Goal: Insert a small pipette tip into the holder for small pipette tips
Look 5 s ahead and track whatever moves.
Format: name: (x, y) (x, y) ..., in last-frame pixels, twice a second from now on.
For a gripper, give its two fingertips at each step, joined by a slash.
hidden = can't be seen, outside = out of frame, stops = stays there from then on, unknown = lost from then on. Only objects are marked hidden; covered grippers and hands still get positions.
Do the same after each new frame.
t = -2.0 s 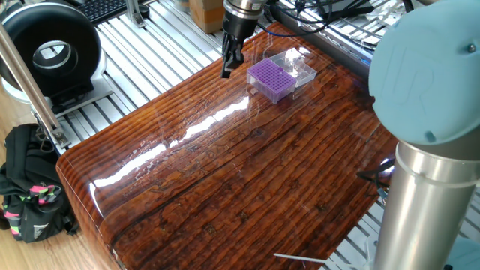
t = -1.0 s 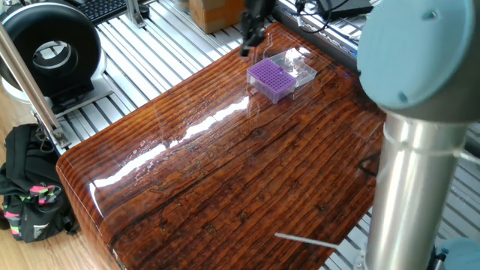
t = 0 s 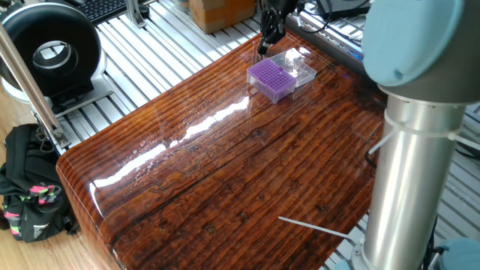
small clear pipette tip: (262, 56) (262, 56) (262, 56) (262, 56) (262, 56) (262, 56) (261, 57) (260, 60) (258, 64) stops

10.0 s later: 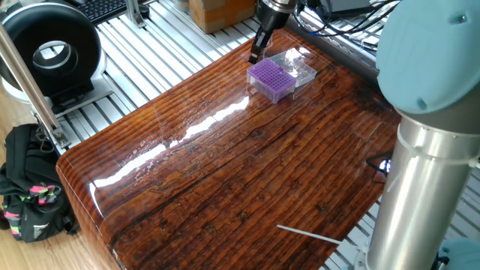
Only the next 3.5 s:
small clear pipette tip: (252, 65) (265, 63) (265, 63) (263, 65) (263, 65) (263, 65) hidden hidden
gripper: (249, 63)/(250, 63) (262, 60)/(263, 60) (262, 60)/(262, 60) (262, 63)/(262, 63) (247, 76)/(247, 76) (245, 90)/(245, 90) (248, 89)/(249, 88) (250, 98)/(250, 98)

